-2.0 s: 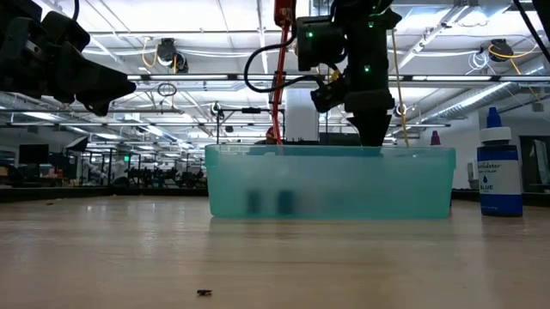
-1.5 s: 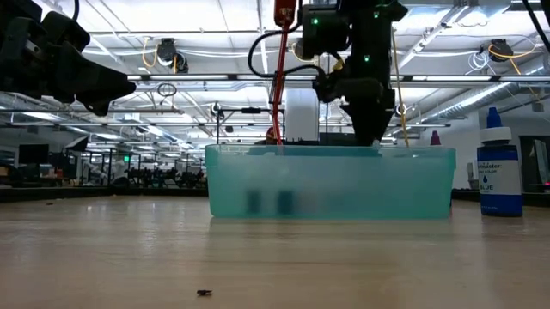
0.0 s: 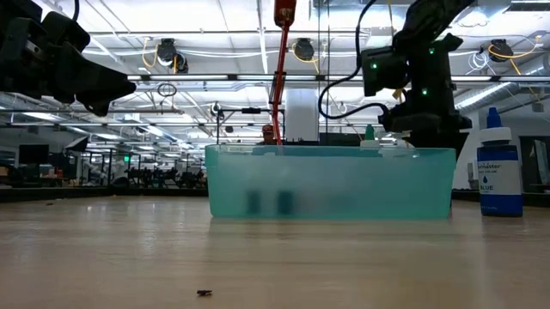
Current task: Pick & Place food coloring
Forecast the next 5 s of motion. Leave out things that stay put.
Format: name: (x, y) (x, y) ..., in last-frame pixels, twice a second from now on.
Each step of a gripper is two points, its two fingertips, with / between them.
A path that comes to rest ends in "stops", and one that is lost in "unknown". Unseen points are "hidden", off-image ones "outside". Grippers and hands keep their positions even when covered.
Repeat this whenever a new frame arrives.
purple food coloring bottle: (437, 171) (437, 171) (437, 171) (435, 168) (431, 161) (378, 65) (393, 130) (387, 163) stops
robot's right gripper: (434, 170)/(446, 166) (433, 171)/(445, 167) (427, 164)/(440, 160) (433, 163)/(445, 160) (433, 156)/(437, 155) (380, 58)/(385, 64) (397, 118)/(397, 117) (392, 145)/(392, 143) (392, 152)/(393, 147) (414, 106)/(424, 110) (481, 112)/(490, 109)

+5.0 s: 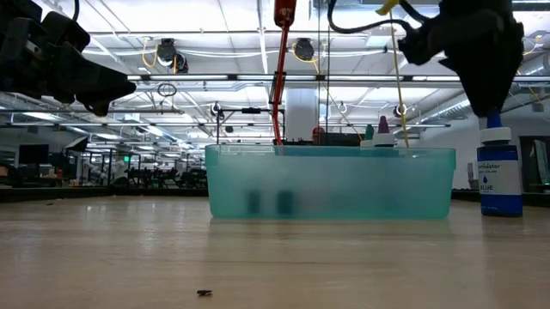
blue food coloring bottle: (498, 166) (498, 166) (498, 166) (449, 112) (396, 67) (411, 130) (412, 152) (416, 162) stops
robot's right gripper: (481, 112)/(490, 109) (499, 157)/(507, 152) (493, 159)/(498, 155) (467, 113)/(470, 114) (374, 41)/(377, 55) (414, 124)/(414, 125) (414, 145)/(414, 144) (426, 146)/(427, 145) (536, 46)/(539, 70) outside outside

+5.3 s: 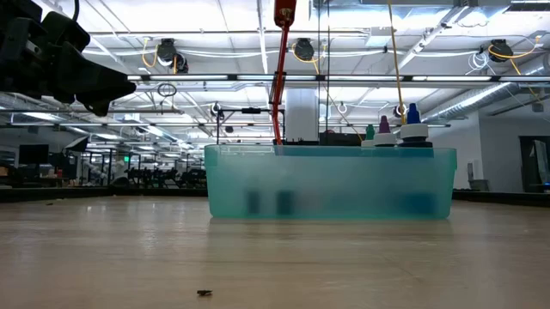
black food coloring bottle: hidden hidden hidden hidden hidden (323, 40) (343, 129) (346, 156) (351, 163) stops
robot's right gripper: outside outside outside outside outside (328, 50)/(327, 57) (350, 146)/(345, 147) (349, 160)/(344, 159) (357, 170)/(350, 168) (353, 150)/(348, 151) (349, 70)/(347, 81)

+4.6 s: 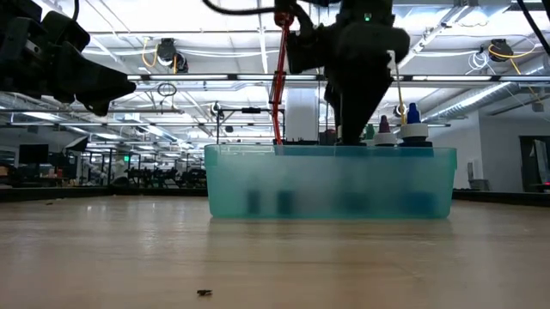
robot's right gripper: (351, 141)/(347, 143) (353, 42)/(351, 58) outside outside (441, 10)/(443, 23) (418, 24)/(419, 37) (433, 18)/(432, 33) (436, 11)/(432, 25) (427, 45)/(425, 55) (422, 90)/(422, 97) (422, 90)/(421, 97)

